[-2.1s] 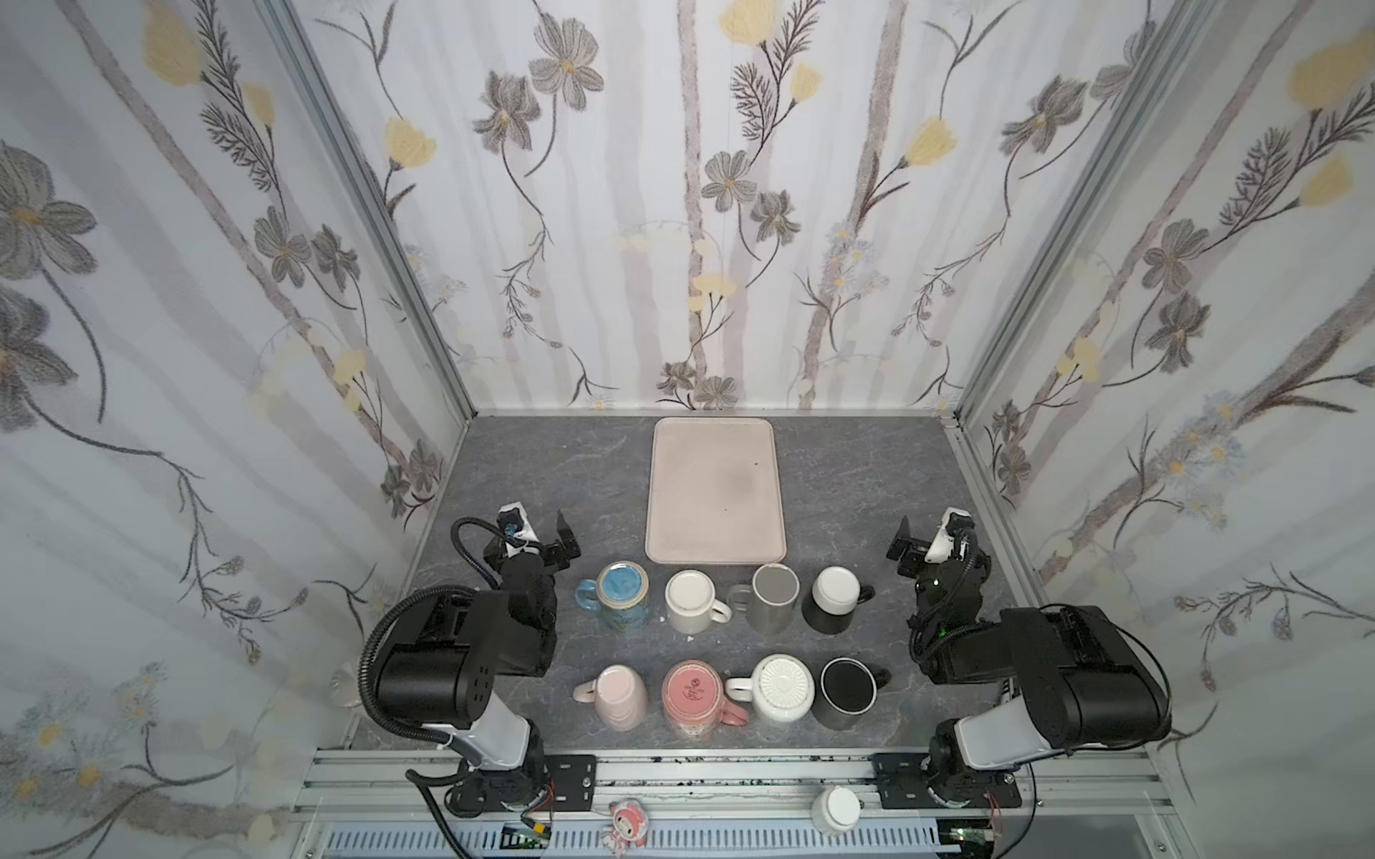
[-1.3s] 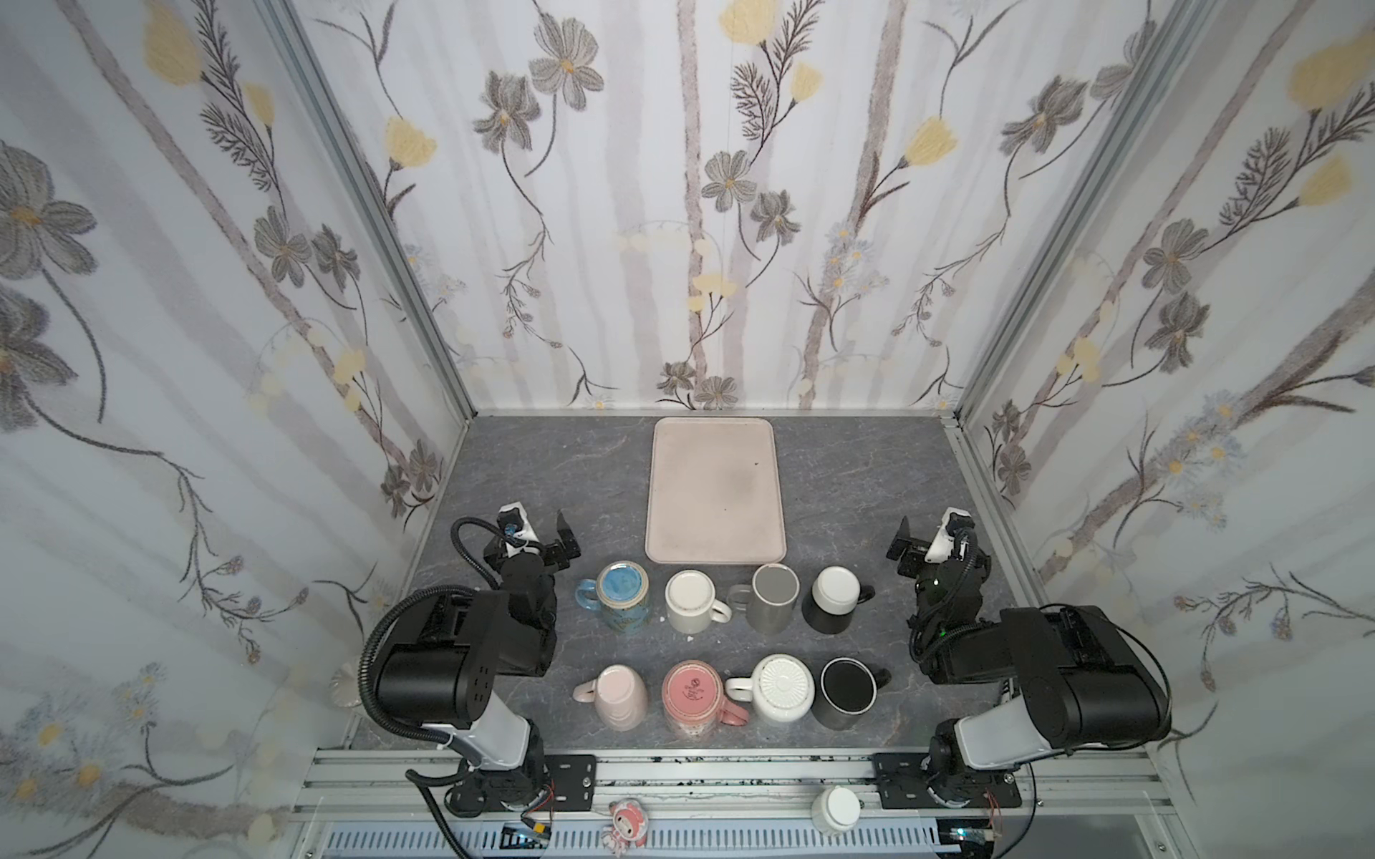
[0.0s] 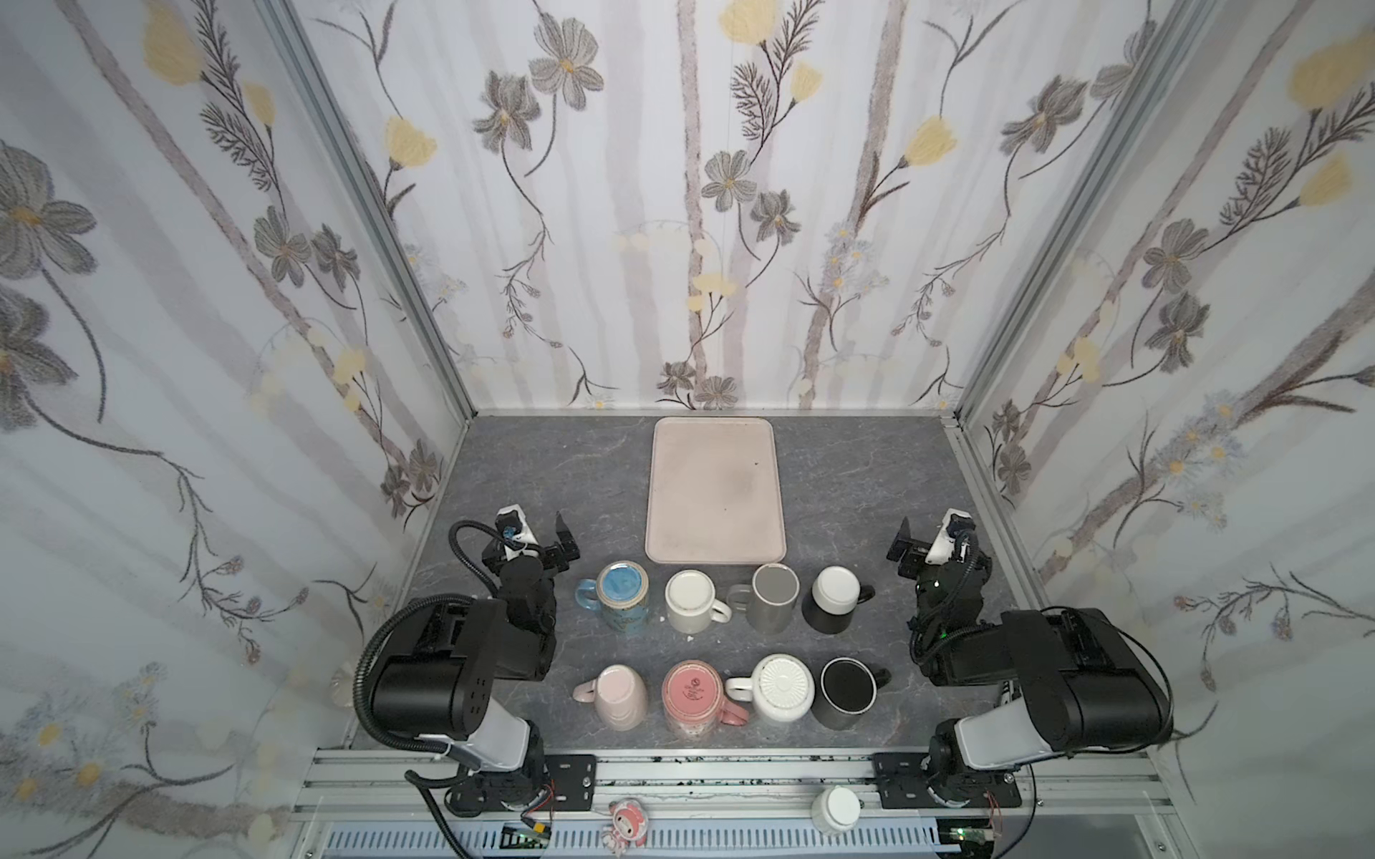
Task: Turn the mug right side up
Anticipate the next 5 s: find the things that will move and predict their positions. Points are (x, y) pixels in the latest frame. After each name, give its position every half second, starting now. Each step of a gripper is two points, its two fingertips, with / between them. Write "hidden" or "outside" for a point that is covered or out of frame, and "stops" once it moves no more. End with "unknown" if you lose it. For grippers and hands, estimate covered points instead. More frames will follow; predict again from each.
left gripper: (509, 511)/(559, 511) (481, 475)/(537, 468) (460, 516)/(496, 486) (482, 528)/(509, 493) (516, 532)/(536, 497) (550, 537)/(563, 500) stops
right gripper: (907, 515)/(956, 515) (909, 496)/(956, 496) (896, 510)/(926, 501) (881, 538)/(902, 525) (866, 570)/(881, 552) (851, 601)/(859, 580) (834, 599)/(842, 576) (851, 608)/(857, 582) (831, 612)/(840, 586) (817, 599)/(828, 578) (833, 570)/(840, 551)

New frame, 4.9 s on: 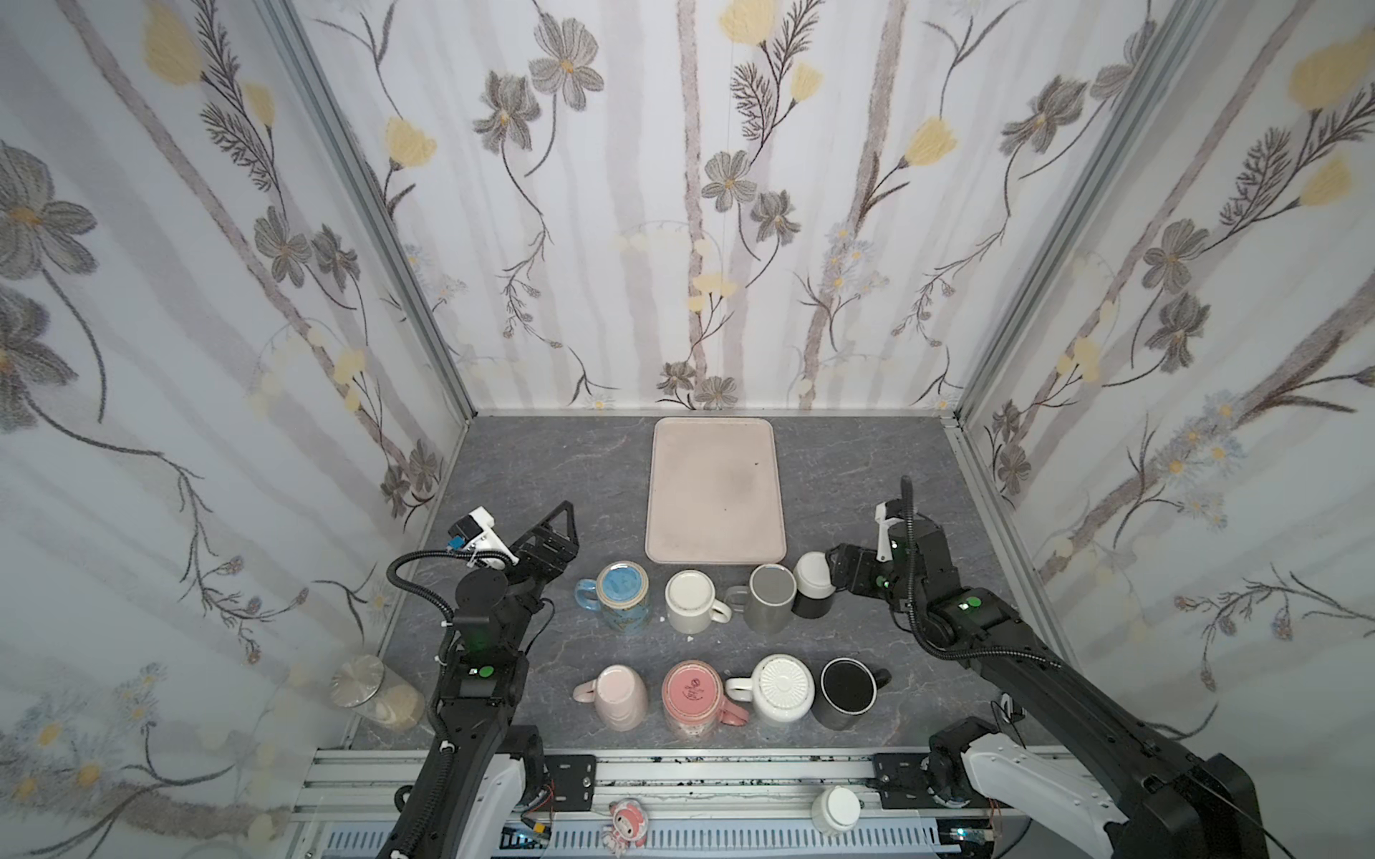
black mug with white base: (814, 584) (814, 584) (813, 590) (812, 596) (811, 595) (809, 593) (810, 589) (821, 572) (823, 517) (749, 490) (675, 464)
left gripper: (556, 537)/(569, 503) (556, 539)/(569, 503) (558, 541)/(571, 506) (560, 543)/(573, 510) (561, 543)/(574, 511) (561, 543)/(574, 511) (562, 543)/(575, 511) (571, 540)/(584, 508) (590, 529)/(603, 496) (621, 532)/(632, 508) (651, 535)/(662, 520)
right gripper: (827, 571)/(834, 552) (857, 565)/(868, 545) (847, 588)/(857, 568) (838, 612)/(847, 590) (830, 618)/(840, 599) (822, 621)/(834, 605) (817, 621)/(829, 609) (824, 603)/(832, 597) (822, 552)/(831, 547) (753, 529)/(761, 523) (683, 507)/(692, 498)

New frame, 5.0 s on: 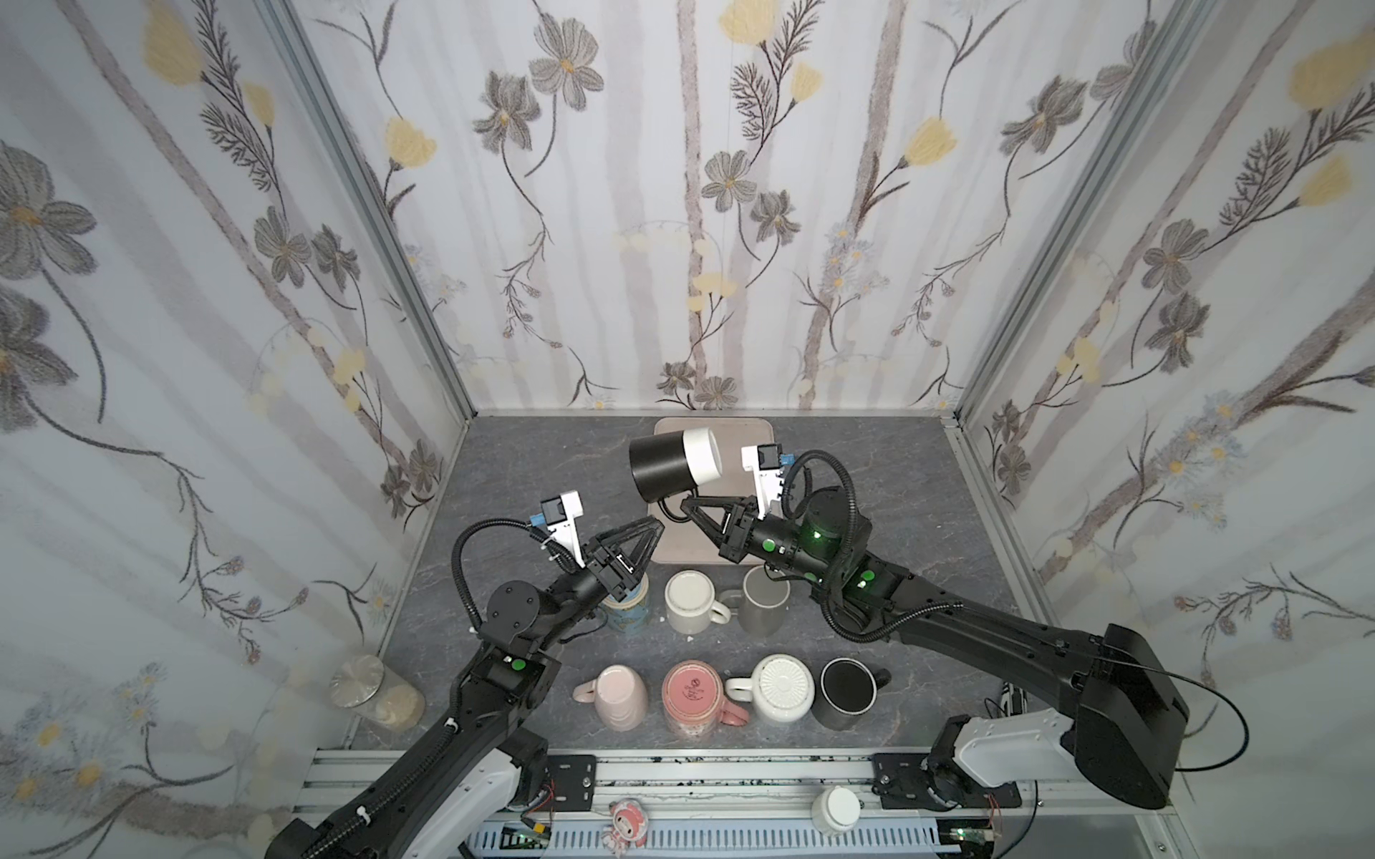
black mug with white base: (675, 464) (655, 470) (655, 470) (663, 448) (675, 421) hidden hidden hidden hidden hidden (673, 421)
left gripper: (651, 535)/(662, 520) (649, 528)/(657, 515) (647, 518)/(653, 509) (653, 490)/(659, 482) (670, 448)/(675, 443) (677, 439)/(684, 437) (670, 444)/(677, 442) (663, 447)/(679, 445) (657, 460)/(683, 453) (656, 494)/(678, 476) (656, 528)/(672, 498)
right gripper: (683, 507)/(692, 498) (664, 515)/(673, 507) (657, 515)/(673, 507) (700, 512)/(718, 506) (778, 517)/(793, 530) (798, 525)/(813, 540) (808, 528)/(821, 543) (807, 530)/(820, 545) (803, 534)/(816, 549) (796, 543)/(810, 559) (789, 553)/(804, 569)

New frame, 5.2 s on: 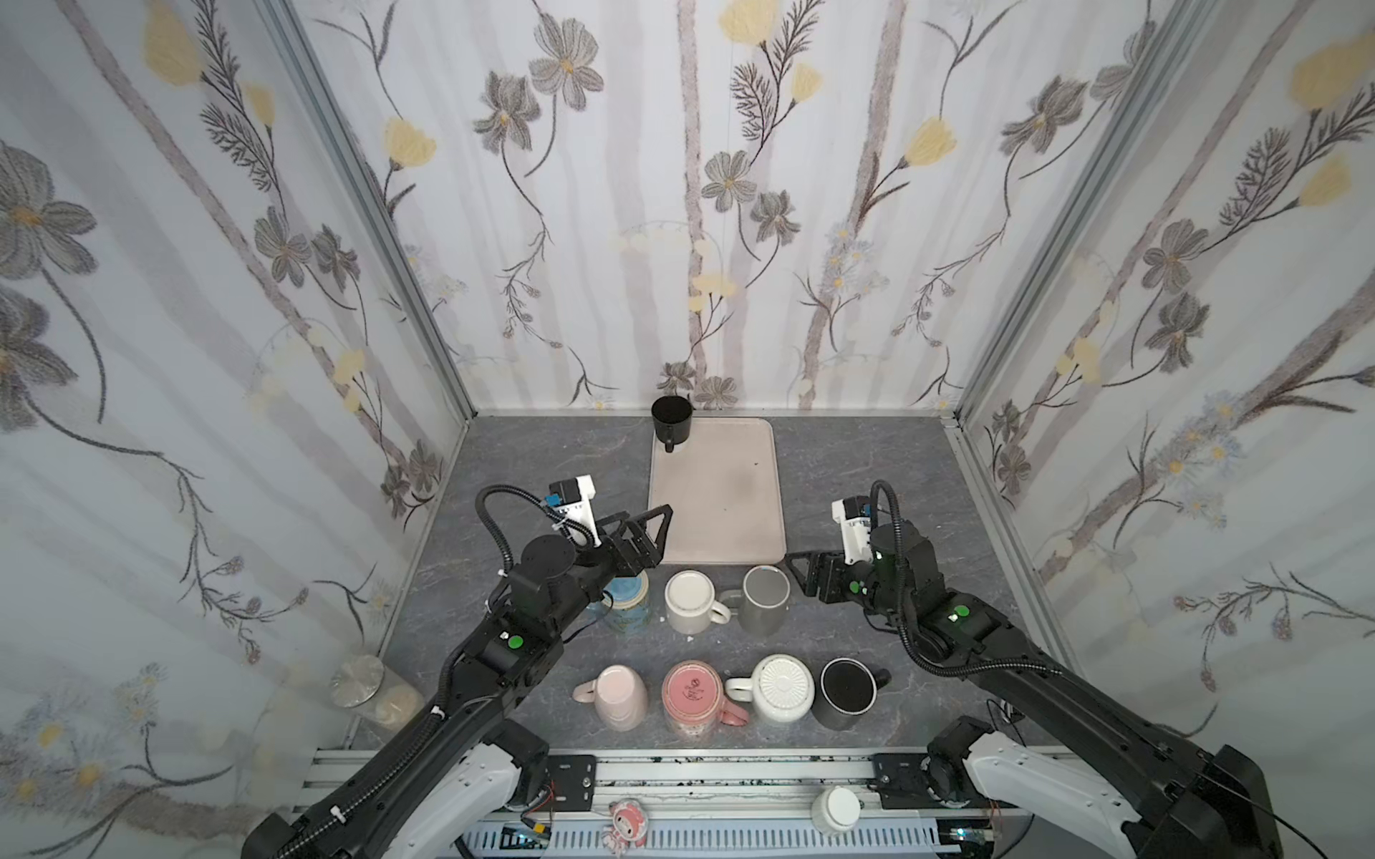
black mug: (846, 691) (846, 691) (846, 691) (845, 691) (841, 681) (833, 663) (817, 639) (808, 625) (808, 627) (800, 636) (793, 642)
left gripper: (655, 541)/(670, 507) (648, 552)/(661, 519) (647, 558)/(660, 526) (647, 563)/(660, 531) (646, 565)/(659, 533) (644, 565)/(657, 533) (643, 566)/(656, 534) (640, 568)/(653, 536) (636, 571)/(649, 539) stops
right gripper: (786, 556)/(801, 573) (797, 597)/(812, 611) (806, 628)/(821, 644) (815, 657)/(828, 676) (816, 658)/(829, 679) (813, 637)/(826, 659) (816, 603)/(829, 623) (824, 566)/(836, 584) (833, 572)/(842, 590) (830, 617)/(840, 632) (823, 641)/(834, 654)

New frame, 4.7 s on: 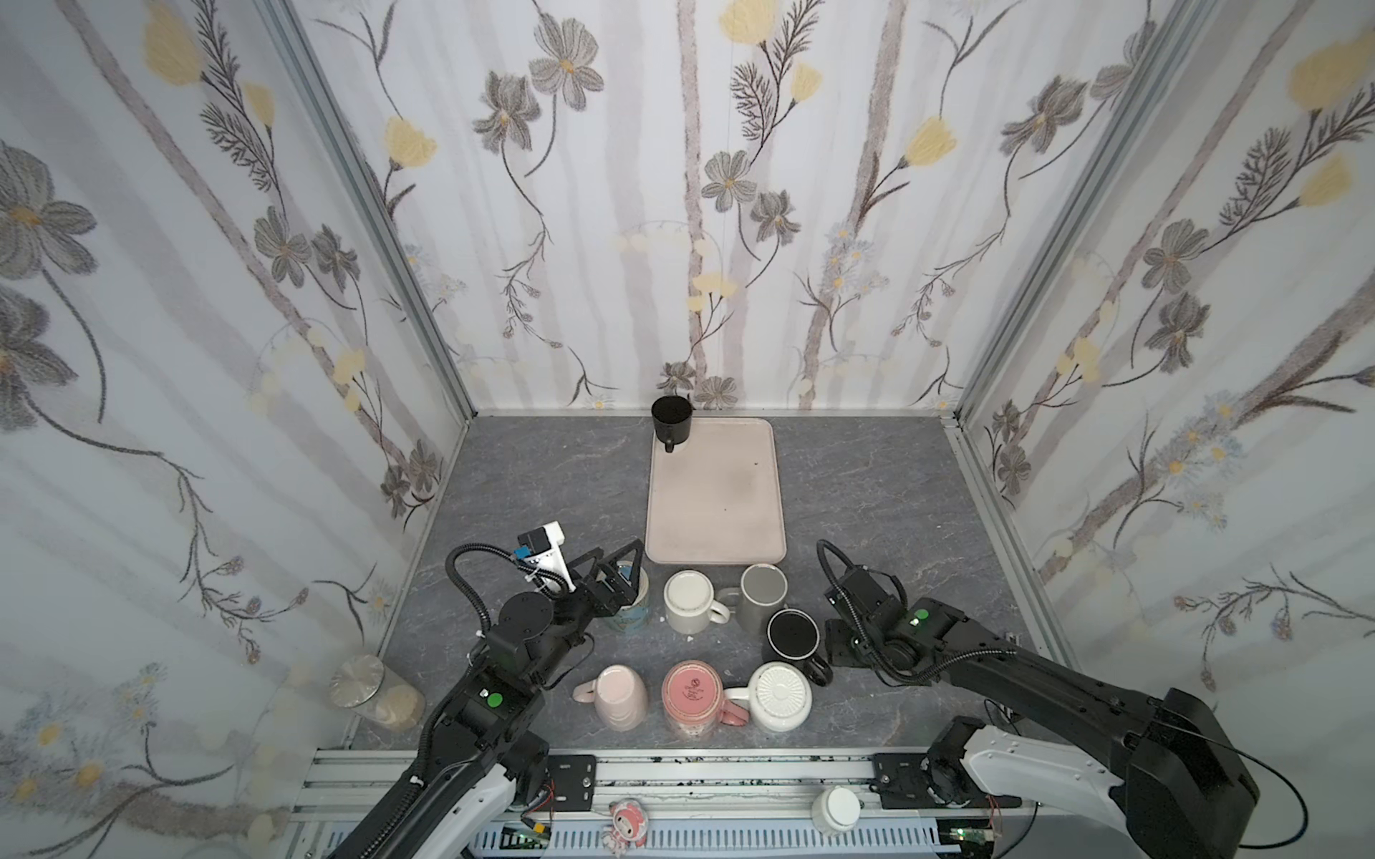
black mug: (793, 642) (793, 642) (793, 642) (791, 641) (791, 637) (790, 622) (763, 565) (737, 508) (710, 462) (683, 466) (667, 468)
left gripper: (627, 573)/(640, 541) (625, 573)/(638, 541) (627, 573)/(640, 541) (628, 573)/(641, 541) (629, 573)/(642, 541) (631, 572)/(644, 540) (639, 562)/(653, 533) (647, 553)/(661, 525) (654, 543)/(668, 519) (657, 533)/(668, 514) (661, 524)/(670, 510)
right gripper: (825, 638)/(836, 651) (821, 644)/(834, 657) (816, 666)/(829, 672) (807, 668)/(822, 663) (805, 667)/(818, 659) (798, 653)/(809, 646) (769, 600)/(780, 592) (741, 547)/(751, 537) (713, 506)/(724, 495) (689, 510)/(700, 501) (675, 512)/(687, 505)

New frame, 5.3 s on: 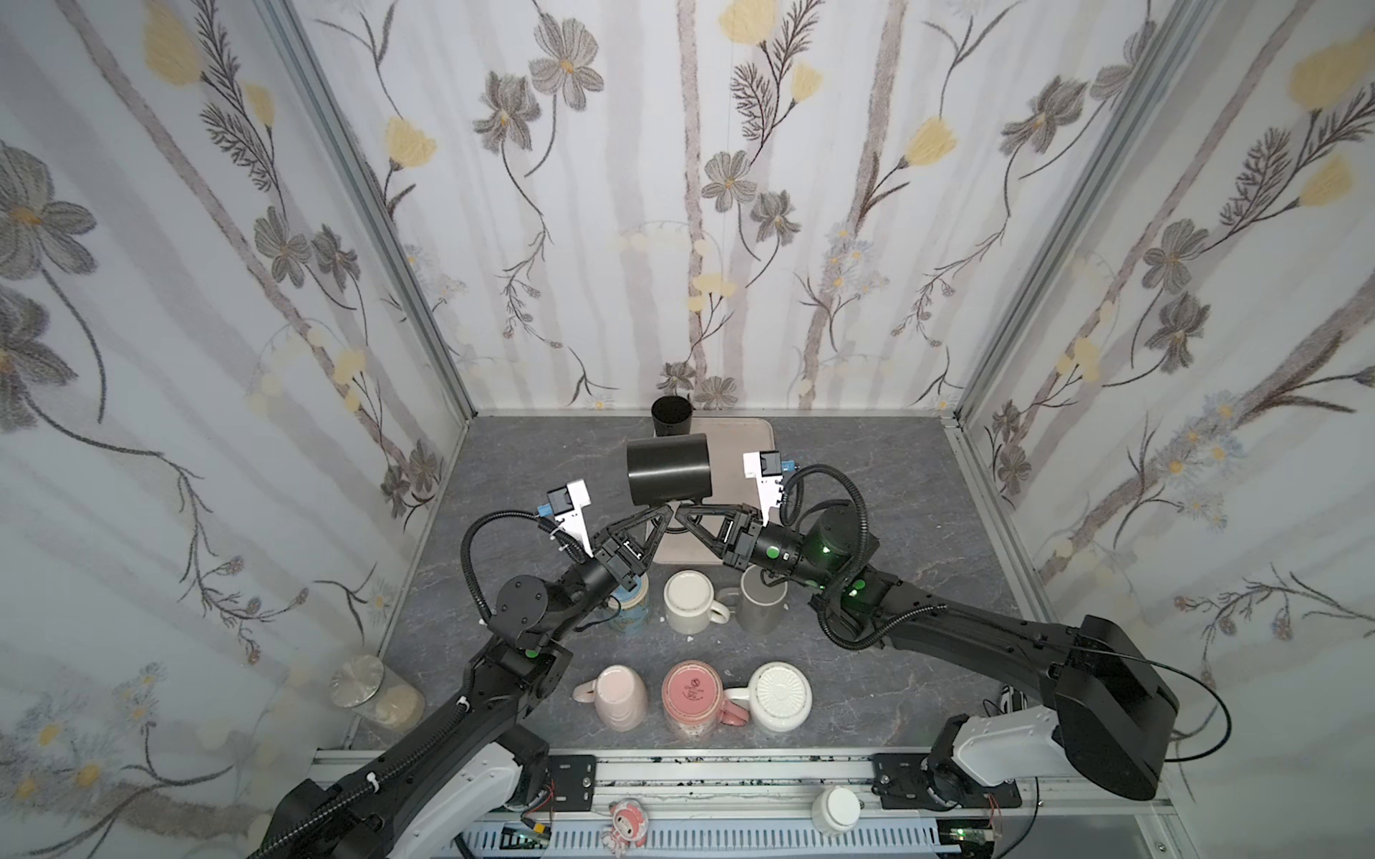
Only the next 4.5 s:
left gripper: (664, 520)/(673, 509) (662, 497)/(668, 491) (660, 492)/(666, 490) (661, 492)/(667, 491) (658, 488)/(667, 488) (652, 477)/(670, 479) (642, 461)/(668, 466) (632, 455)/(656, 460) (634, 453)/(651, 469) (641, 503)/(654, 496)
right gripper: (675, 511)/(690, 505) (729, 514)/(745, 517) (772, 515)/(787, 530) (787, 513)/(802, 529) (796, 511)/(811, 528) (796, 512)/(811, 529) (795, 513)/(810, 530) (795, 513)/(810, 530) (779, 531)/(796, 547) (767, 577)/(784, 591)

